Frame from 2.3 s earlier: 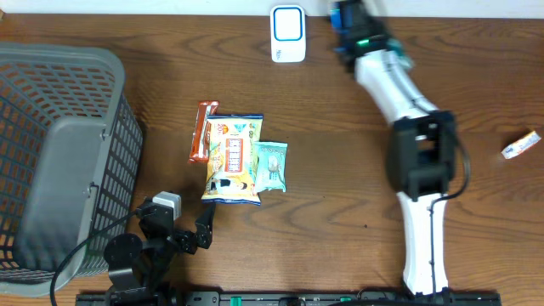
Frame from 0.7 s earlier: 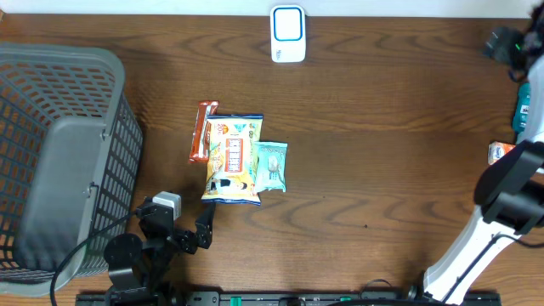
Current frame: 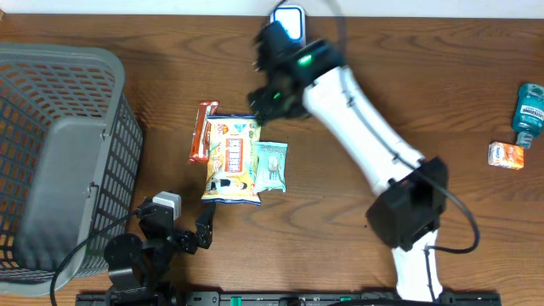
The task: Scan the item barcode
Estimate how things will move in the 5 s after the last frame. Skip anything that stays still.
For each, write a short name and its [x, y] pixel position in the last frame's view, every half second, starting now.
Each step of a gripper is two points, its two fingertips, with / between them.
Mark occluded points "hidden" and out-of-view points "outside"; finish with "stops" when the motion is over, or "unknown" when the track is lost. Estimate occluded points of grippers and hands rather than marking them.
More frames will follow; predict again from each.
mint green wipes packet: [270, 167] [270, 167] [273, 168] [277, 171] [287, 168] [290, 133] [274, 115] [277, 107] [298, 85] hidden hidden
robot's right gripper: [256, 118]/[289, 108] [253, 154]/[278, 139] [265, 168]/[279, 159] [274, 173]/[274, 173] [289, 165]/[289, 165] [288, 132]/[288, 132] [276, 114]/[276, 114] [280, 118]/[280, 118] [296, 95]/[296, 95] [321, 34]/[321, 34] [302, 5]/[302, 5]

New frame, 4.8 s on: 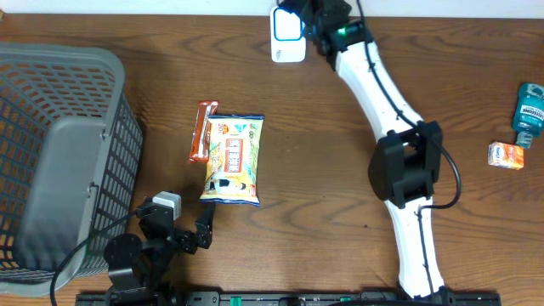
mint green wipes packet: hidden [314, 18] [377, 30] hidden [495, 99] stops
yellow snack bag: [233, 159] [233, 159] [233, 159] [233, 159] [233, 159] [233, 159] [233, 159] [249, 152] [267, 144] [277, 139] [288, 133]
robot's right gripper: [320, 8]/[320, 8] [303, 18]/[303, 18] [373, 34]/[373, 34] [499, 79]/[505, 77] [433, 60]/[475, 64] [263, 81]/[299, 81] [222, 162]/[249, 147] [246, 168]/[260, 158] [306, 127]/[326, 114] [267, 153]/[294, 126] [280, 151]/[306, 124]

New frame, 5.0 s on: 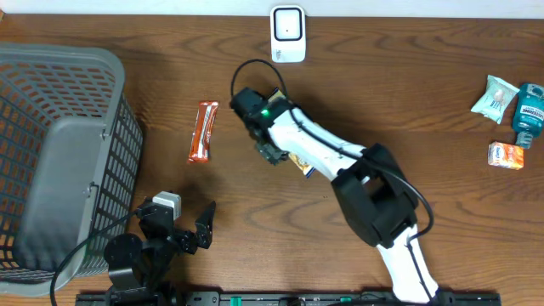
yellow snack bag: [288, 133] [290, 133] [289, 130] [279, 112] [278, 109] [278, 105] [291, 95] [305, 78] [324, 35] [328, 18] [328, 12]
robot's right gripper: [280, 151]/[306, 124] [300, 147]/[300, 147] [292, 143]/[292, 143] [280, 132]/[280, 132] [280, 131]/[280, 131] [279, 126]/[279, 126] [281, 132]/[281, 132] [315, 77]/[315, 77] [327, 27]/[327, 27] [329, 28]/[329, 28] [332, 9]/[332, 9]

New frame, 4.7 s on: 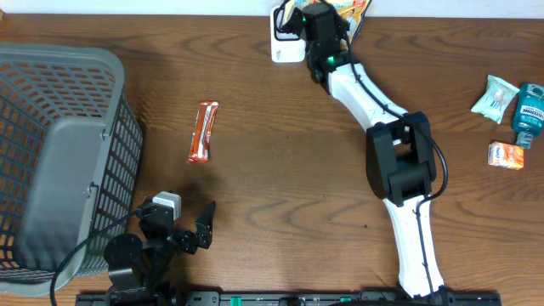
mint green wipes packet: [495, 99] [495, 99] [495, 99] hidden hidden hidden [509, 99] stops
yellow snack bag: [328, 14] [327, 11] [385, 31] [441, 61] [484, 90] stops
red snack bar: [202, 132] [202, 132] [202, 132] [202, 132] [202, 132] [202, 132] [203, 134] [219, 142] [275, 141] [279, 138] [283, 136]
robot's right gripper: [330, 18]/[330, 18] [329, 14]/[329, 14] [366, 23]/[366, 23] [476, 92]/[481, 91] [436, 53]/[479, 55] [260, 64]/[287, 63] [175, 122]/[186, 113] [208, 147]/[210, 146] [256, 130]/[266, 121] [256, 160]/[261, 155] [307, 147]/[312, 144]

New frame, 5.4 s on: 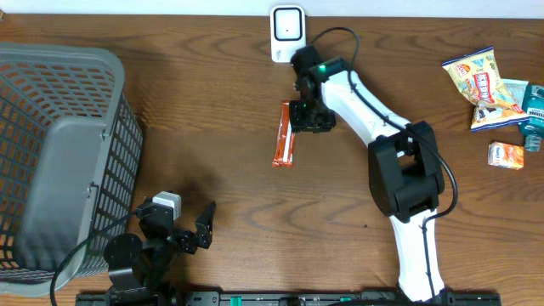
red snack bar: [286, 134] [281, 134] [309, 126] [318, 124] [318, 124] [323, 138] [332, 150] [332, 148] [332, 148] [332, 147] hidden
robot's right gripper: [293, 130]/[310, 130] [281, 145]/[294, 145] [317, 137]/[317, 137] [305, 116]/[322, 111] [326, 81]/[326, 81] [296, 107]/[296, 107] [308, 121]/[328, 105] [331, 145]/[343, 137] [338, 157]/[345, 152] [339, 151]/[339, 151] [333, 119]/[335, 117]

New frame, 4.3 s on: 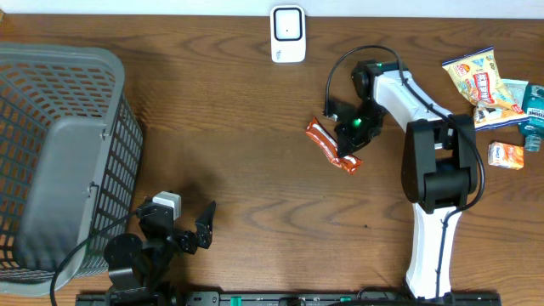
red snack bar: [332, 147] hidden hidden hidden hidden [316, 154] [316, 156] [313, 159] [314, 160] [312, 161] [297, 164]
robot's right gripper: [340, 156]/[340, 156] [337, 130]/[337, 130] [322, 144]/[345, 127] [314, 150]/[333, 135] [326, 149]/[330, 145] [317, 158]/[317, 158] [314, 137]/[316, 135] [300, 174]/[319, 148] [316, 167]/[317, 166] [315, 148]/[315, 148] [312, 153]/[312, 153]

